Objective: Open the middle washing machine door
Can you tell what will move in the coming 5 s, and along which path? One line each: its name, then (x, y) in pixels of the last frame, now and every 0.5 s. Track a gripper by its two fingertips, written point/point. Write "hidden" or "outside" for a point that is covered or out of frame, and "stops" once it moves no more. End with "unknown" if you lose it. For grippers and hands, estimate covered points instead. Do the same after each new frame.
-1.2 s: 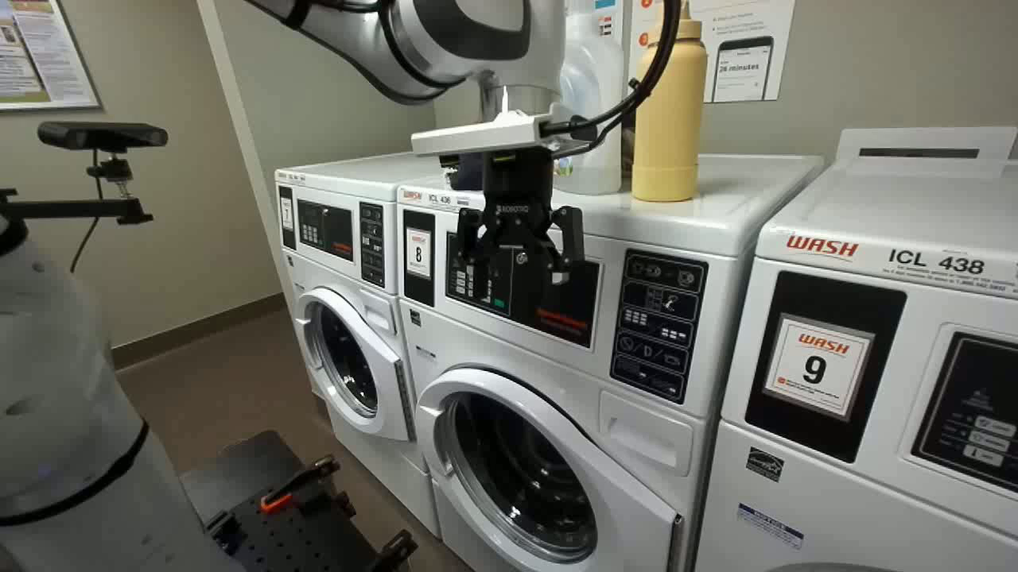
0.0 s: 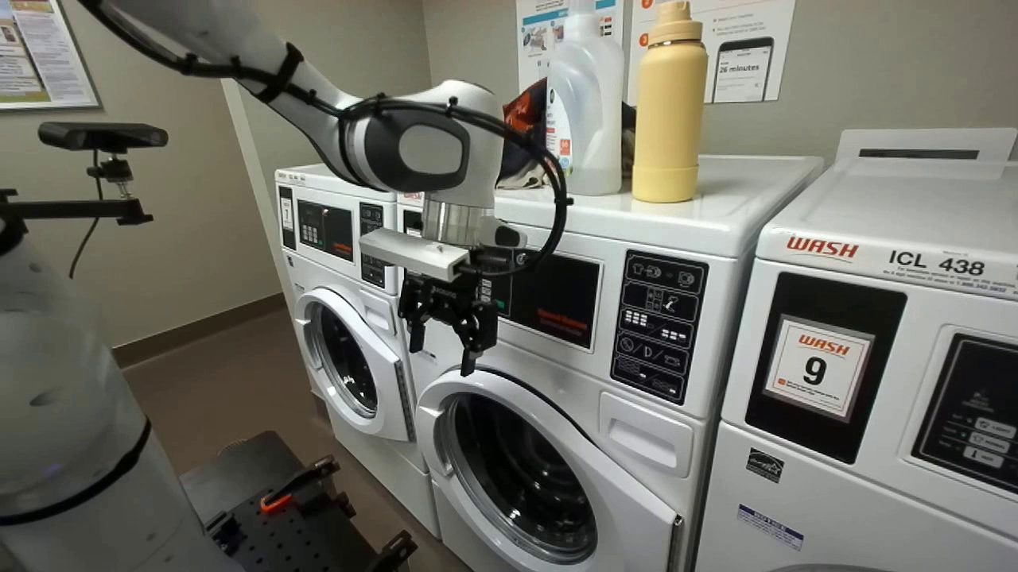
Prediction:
round white washing machine door: (527, 480) (527, 480) (527, 480) (527, 480) (527, 480) (527, 480) (527, 480) (526, 480) (520, 486) (504, 499) (496, 507)
gripper: (468, 372)/(420, 351) (453, 381)/(420, 356) (452, 389)/(431, 360) (449, 399)/(437, 366) (446, 393)/(440, 359) (457, 399)/(452, 366) (466, 408)/(461, 374) (467, 407)/(462, 374) (457, 419)/(451, 386) (435, 440)/(429, 407) (425, 451)/(418, 420)

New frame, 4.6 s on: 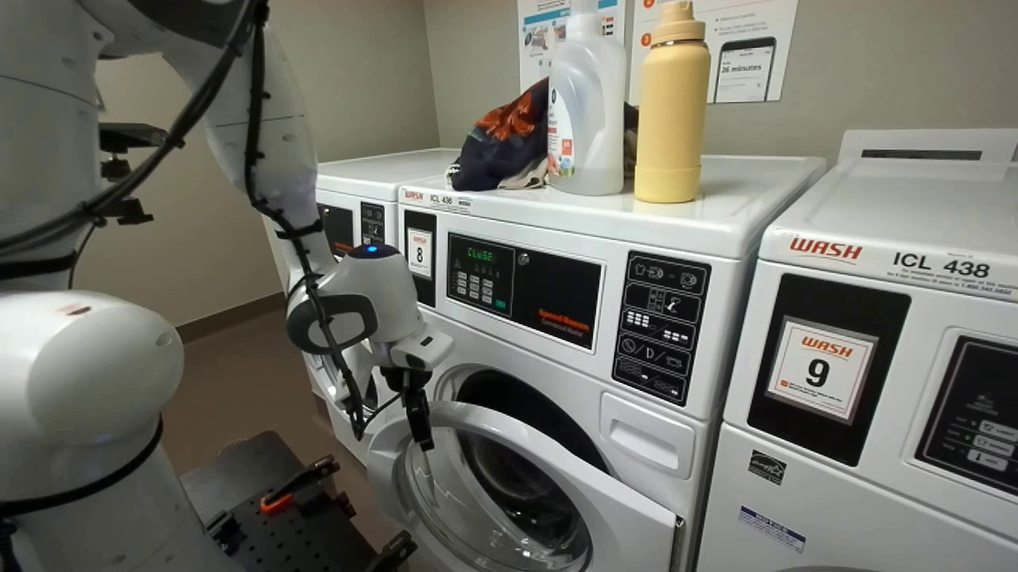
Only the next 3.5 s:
round white washing machine door: (501, 502) (495, 508) (491, 516) (488, 523) stops
gripper: (430, 446)/(425, 413) (424, 453)/(416, 422) (424, 464)/(417, 434) (432, 481)/(427, 450) (424, 491)/(420, 460) (426, 484)/(422, 454) (440, 431)/(432, 409) (429, 381)/(414, 358)

